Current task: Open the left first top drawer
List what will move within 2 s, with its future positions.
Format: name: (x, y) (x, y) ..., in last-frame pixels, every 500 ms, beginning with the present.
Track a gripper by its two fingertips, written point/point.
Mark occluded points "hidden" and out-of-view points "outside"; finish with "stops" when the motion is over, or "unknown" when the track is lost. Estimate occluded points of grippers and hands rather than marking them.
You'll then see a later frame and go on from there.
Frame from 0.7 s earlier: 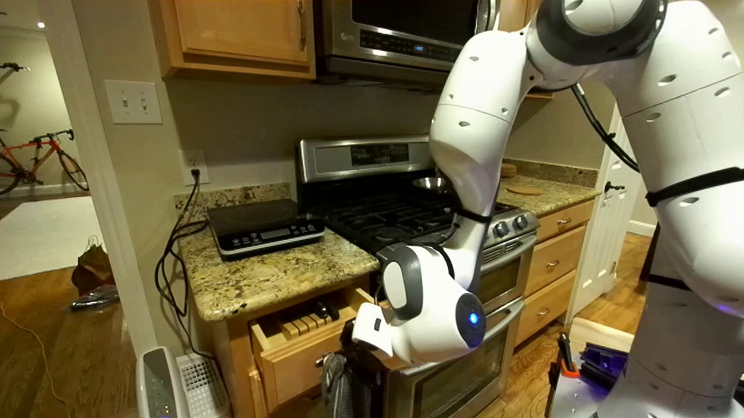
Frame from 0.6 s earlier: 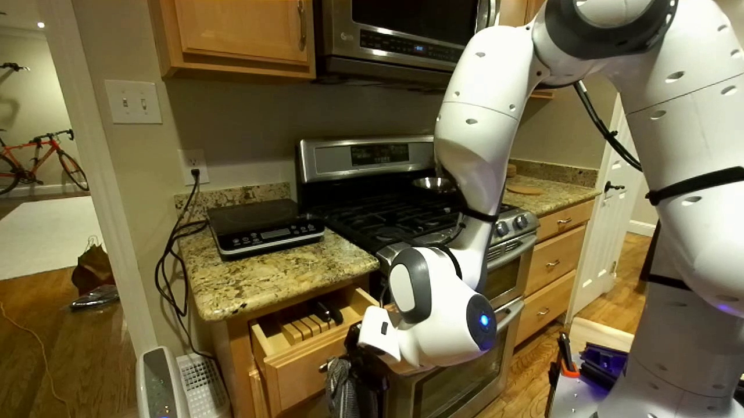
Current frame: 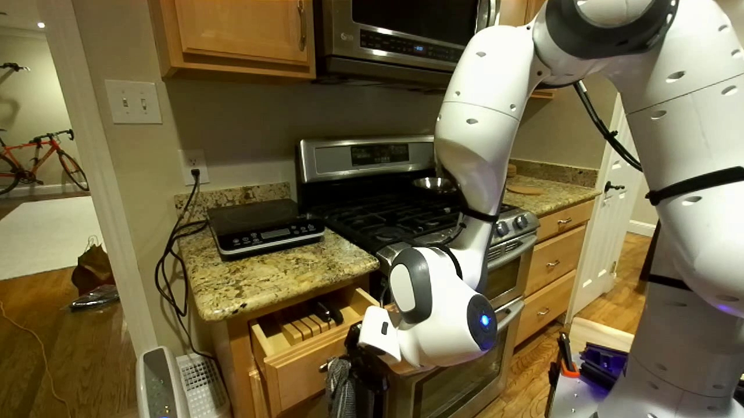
wooden drawer with knife organizer: (313, 343) (315, 344) (329, 356) (336, 363) (343, 369)
gripper: (344, 361)/(348, 372) (346, 363)/(350, 374) (366, 388)/(373, 403) (381, 407)/outside outside

